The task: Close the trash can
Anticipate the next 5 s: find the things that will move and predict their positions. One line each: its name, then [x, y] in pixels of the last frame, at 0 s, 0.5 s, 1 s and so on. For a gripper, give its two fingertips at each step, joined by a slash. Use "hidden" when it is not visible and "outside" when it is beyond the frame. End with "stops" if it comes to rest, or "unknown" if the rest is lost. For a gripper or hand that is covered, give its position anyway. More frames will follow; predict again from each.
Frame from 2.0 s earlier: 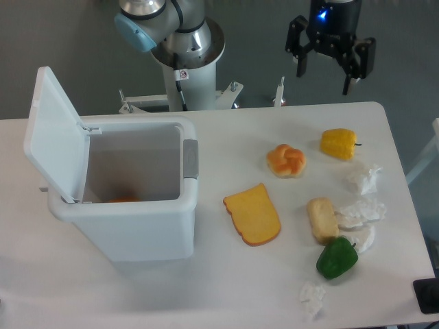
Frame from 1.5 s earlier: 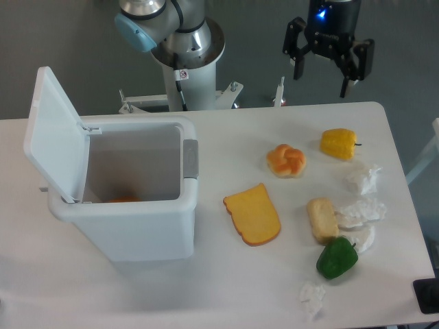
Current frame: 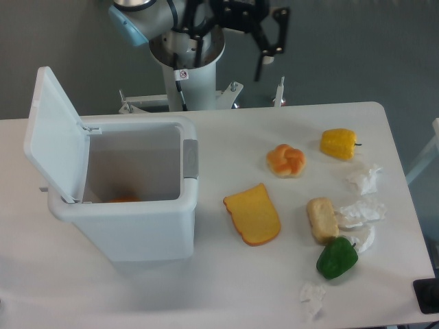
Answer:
white trash can lid: [58, 136] [58, 136] [58, 136] [58, 136] [58, 136] [58, 136] [58, 136] [58, 136] [65, 136] [81, 138] [94, 144]
gripper: [250, 79]/[195, 66] [191, 66]/[129, 36] [129, 51]/[66, 9] [81, 49]/[19, 1] [45, 61]/outside [11, 74]/outside outside outside outside [34, 119]/outside [90, 132]/[39, 105]

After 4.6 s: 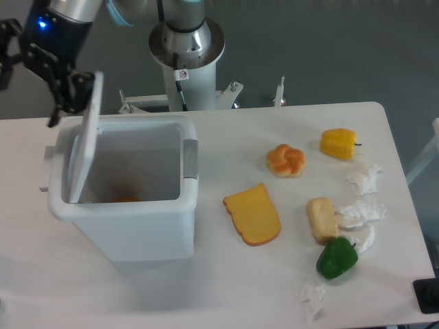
white trash can lid: [86, 138] [97, 146] [108, 153] [119, 160] [121, 161] stops
gripper: [52, 124]/[2, 91] [100, 134]/[48, 108] [140, 142]/[91, 121] [160, 145]/[110, 126] [161, 147]/[112, 129] [165, 150]/[116, 132] [167, 157]/[119, 138] [173, 164]/[124, 146] stops

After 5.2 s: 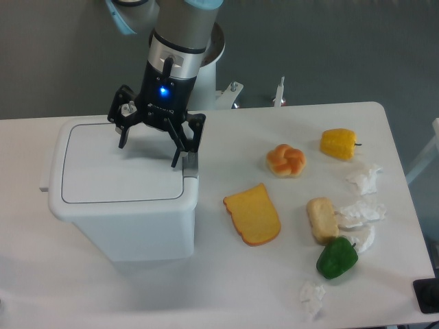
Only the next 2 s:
gripper: [172, 163]/[124, 146] [173, 159]/[123, 141] [223, 148]/[170, 139] [309, 119]/[260, 124] [366, 78]/[320, 82]

